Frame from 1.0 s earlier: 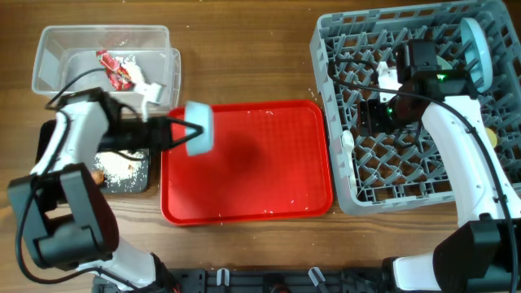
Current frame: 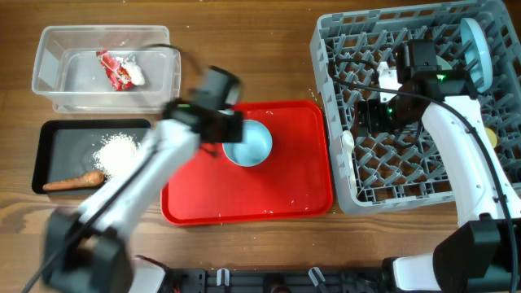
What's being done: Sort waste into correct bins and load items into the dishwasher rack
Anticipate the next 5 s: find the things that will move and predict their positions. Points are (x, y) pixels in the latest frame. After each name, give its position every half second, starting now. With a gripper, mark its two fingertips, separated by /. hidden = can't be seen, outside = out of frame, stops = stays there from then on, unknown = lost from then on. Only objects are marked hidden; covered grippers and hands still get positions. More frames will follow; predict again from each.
light blue bowl: (247, 142) (247, 142) (247, 142) (291, 77) (435, 28) (399, 50) hidden hidden hidden (366, 78) (366, 78)
robot's left gripper: (220, 128)/(241, 128) (117, 144)/(151, 122) (117, 144)/(152, 122) (118, 146)/(152, 123) (118, 146)/(152, 123) (118, 145)/(152, 123) (118, 145)/(152, 122) (119, 143)/(154, 119) (162, 160)/(202, 152) (135, 179)/(179, 173) (133, 202)/(177, 195)
robot's right gripper: (356, 126)/(392, 124) (271, 106)/(299, 97) (264, 143)/(273, 141) (321, 73)/(321, 73) (447, 35)/(447, 35) (410, 53)/(411, 53) (391, 90)/(408, 85) (316, 81)/(353, 76) (324, 94)/(364, 95) (355, 127)/(400, 123) (358, 159)/(403, 156)

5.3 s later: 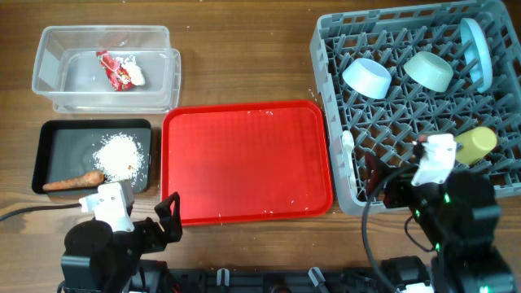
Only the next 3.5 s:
robot's left gripper: (133, 202)/(177, 195) (133, 202)/(177, 196) (133, 202)/(177, 196) (133, 202)/(177, 196) (133, 188)/(173, 181) (137, 156)/(178, 155) stops

